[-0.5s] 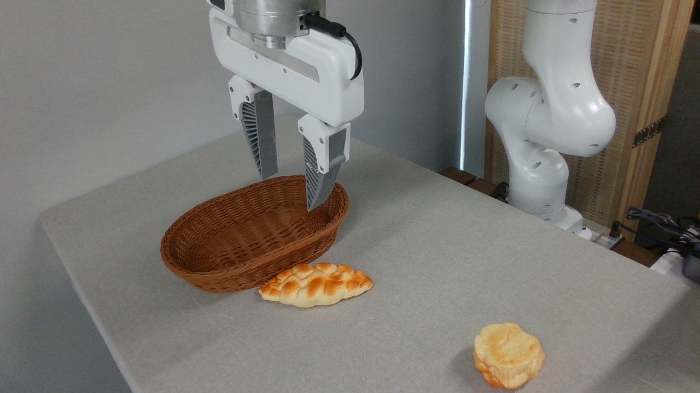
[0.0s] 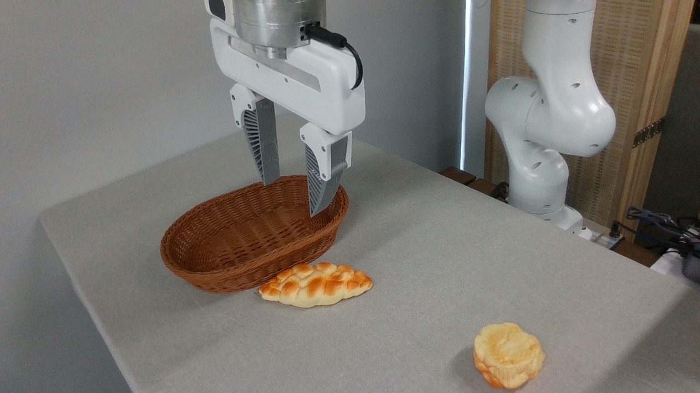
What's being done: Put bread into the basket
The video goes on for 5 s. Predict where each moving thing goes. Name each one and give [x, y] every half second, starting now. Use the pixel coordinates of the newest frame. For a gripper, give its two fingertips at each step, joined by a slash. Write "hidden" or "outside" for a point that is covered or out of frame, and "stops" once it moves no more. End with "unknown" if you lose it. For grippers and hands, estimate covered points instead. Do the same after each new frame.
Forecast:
long braided bread: [315, 285] [315, 285] [315, 285] [315, 285] [315, 285] [315, 285] [315, 285] [315, 285] [318, 277] [325, 258] [280, 230]
robot gripper: [269, 183]/[316, 216] [293, 196]/[321, 231] [317, 209]/[325, 245] [348, 228]/[341, 271] [360, 247]/[349, 291] [357, 257]/[344, 300] [353, 264]/[338, 305] [349, 271]/[333, 307] [350, 267]/[338, 292] [355, 248]/[348, 265] [306, 216]/[306, 229]

